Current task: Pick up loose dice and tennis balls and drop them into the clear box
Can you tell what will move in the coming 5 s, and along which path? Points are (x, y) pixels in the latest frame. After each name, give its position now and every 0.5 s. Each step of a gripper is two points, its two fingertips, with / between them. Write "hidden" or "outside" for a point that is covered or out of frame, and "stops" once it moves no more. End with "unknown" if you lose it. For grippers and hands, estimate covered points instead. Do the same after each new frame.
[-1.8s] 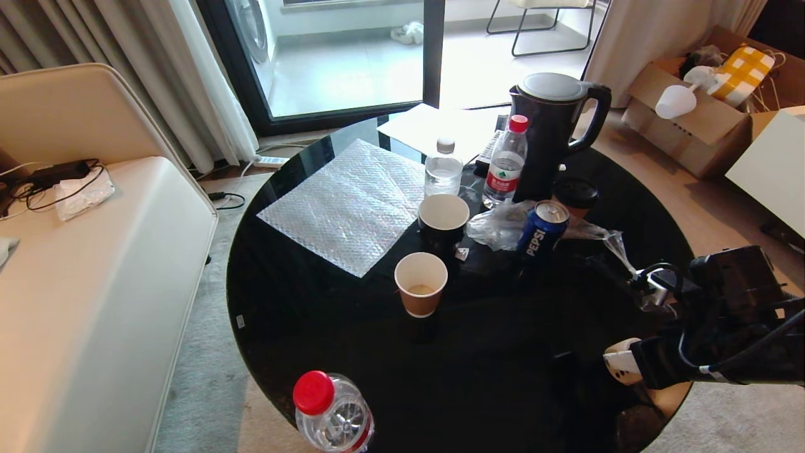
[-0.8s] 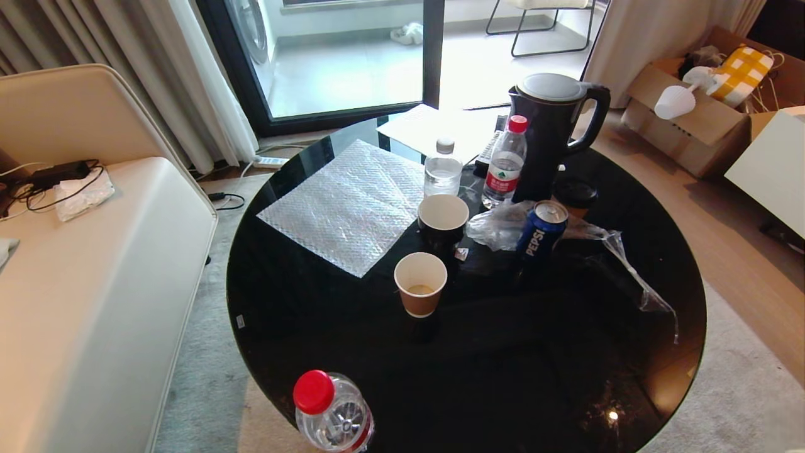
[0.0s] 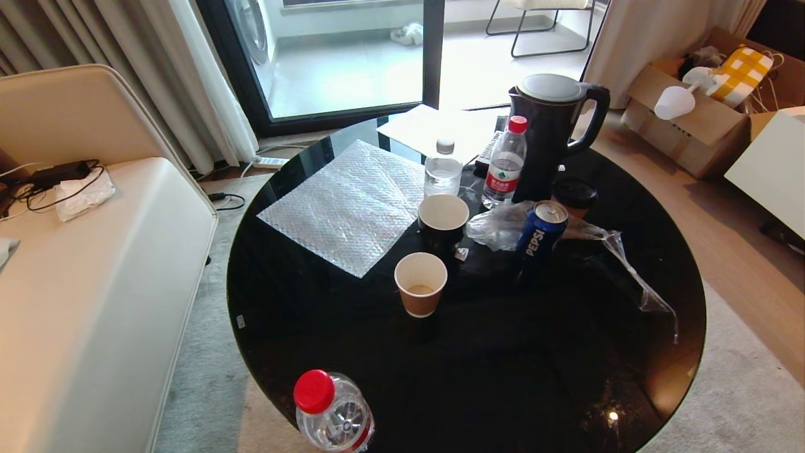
yellow die: hidden hidden hidden hidden hidden hidden hidden hidden (649, 452) (596, 417) (544, 380)
yellow tennis ball: hidden hidden hidden hidden hidden hidden hidden hidden (675, 444) (618, 404) (560, 363)

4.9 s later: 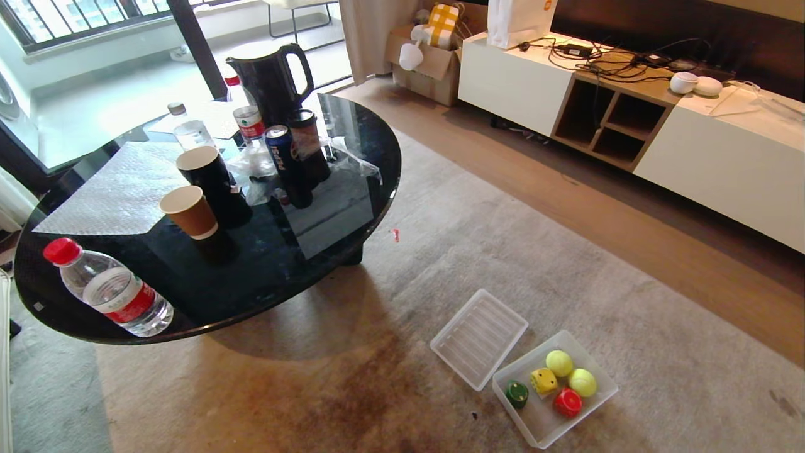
yellow die: (543, 381) (547, 373) (550, 363) (554, 347) (559, 332) (566, 319) (573, 307) stops
yellow tennis ball: (560, 364) (563, 355) (567, 344) (572, 328) (578, 313) (587, 299) (596, 286) stops
robot's right gripper: outside outside outside outside outside outside outside outside outside (760, 373)/(799, 378) (676, 323)/(709, 331)

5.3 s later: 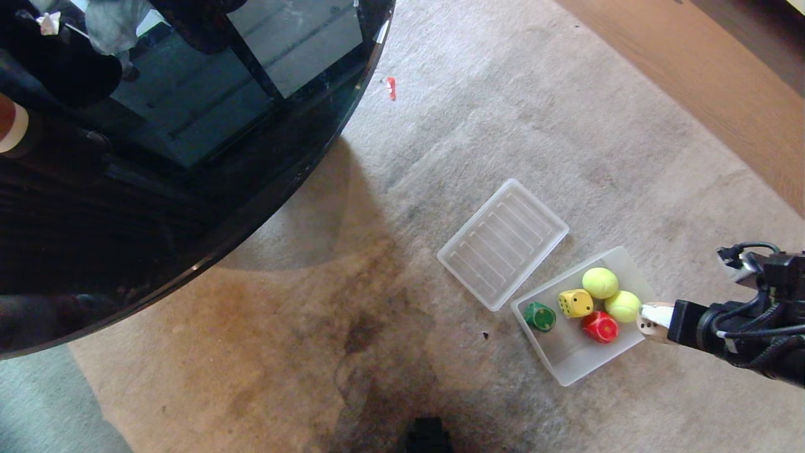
beige wooden die: (659, 322) (599, 313) (568, 306) (560, 301) (560, 301) (560, 301) (560, 301) (560, 301) (560, 301) (558, 303) (551, 314)
robot's right gripper: (645, 316)/(675, 323) (591, 310)/(615, 315) (574, 313)/(610, 319) (581, 320)/(621, 326) (655, 334)/(656, 334) (728, 385)/(730, 385) outside outside stops

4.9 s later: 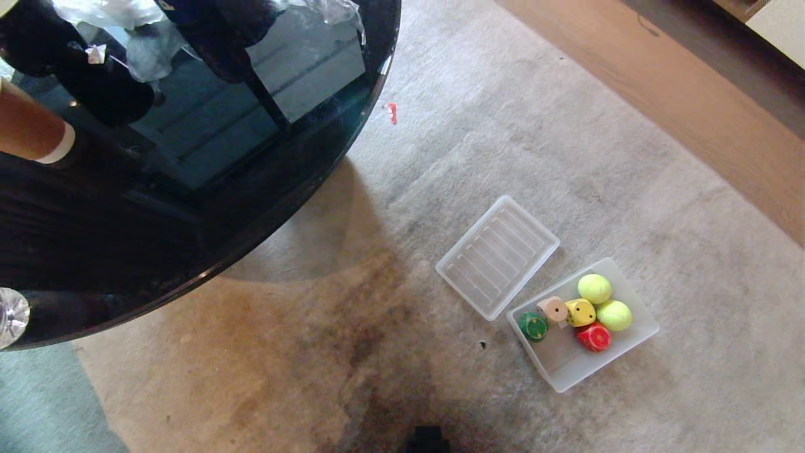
beige wooden die: (552, 311) (546, 324) (540, 337) (537, 353) (534, 368) (531, 384) (531, 402) (530, 418) (530, 425) stops
yellow die: (580, 313) (573, 326) (567, 339) (562, 355) (558, 371) (555, 388) (554, 405) (553, 420) (552, 428) stops
yellow tennis ball: (595, 289) (584, 302) (577, 318) (572, 334) (566, 350) (563, 366) (561, 384) (560, 400) (560, 408) stops

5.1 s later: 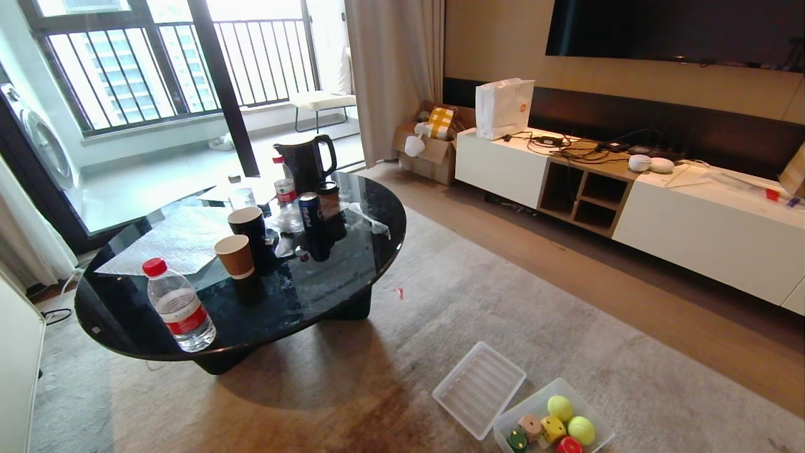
beige wooden die: (530, 425) (530, 414) (530, 398) (532, 381) (535, 365) (538, 349) (542, 334) (548, 321) (556, 307) (564, 295) (573, 286)
yellow die: (552, 428) (553, 417) (554, 401) (556, 383) (559, 368) (562, 352) (567, 337) (574, 323) (583, 310) (593, 297) (602, 288)
yellow tennis ball: (560, 408) (561, 396) (562, 381) (564, 363) (567, 346) (572, 330) (578, 314) (587, 300) (598, 285) (611, 271) (623, 261)

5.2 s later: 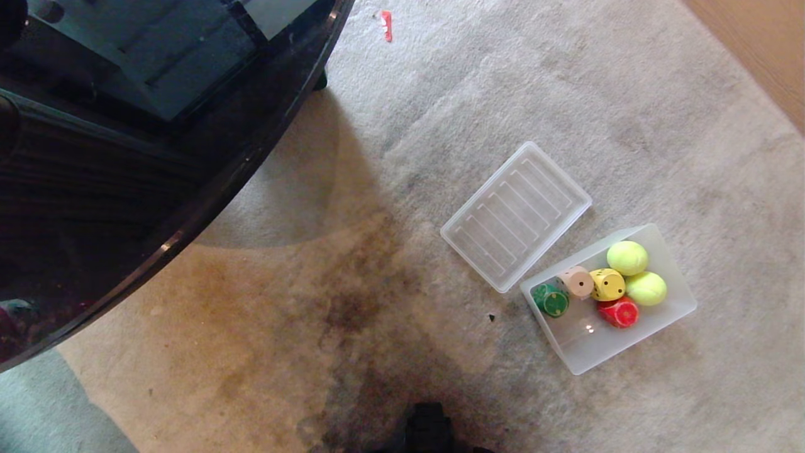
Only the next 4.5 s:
beige wooden die: (576, 283) (576, 283) (578, 282) (589, 279) (612, 278) stops
yellow die: (606, 284) (606, 284) (608, 284) (619, 282) (642, 281) stops
yellow tennis ball: (628, 258) (628, 258) (629, 257) (640, 254) (662, 253) stops
robot's right gripper: outside outside outside outside outside outside outside outside outside (748, 313)/(750, 313)

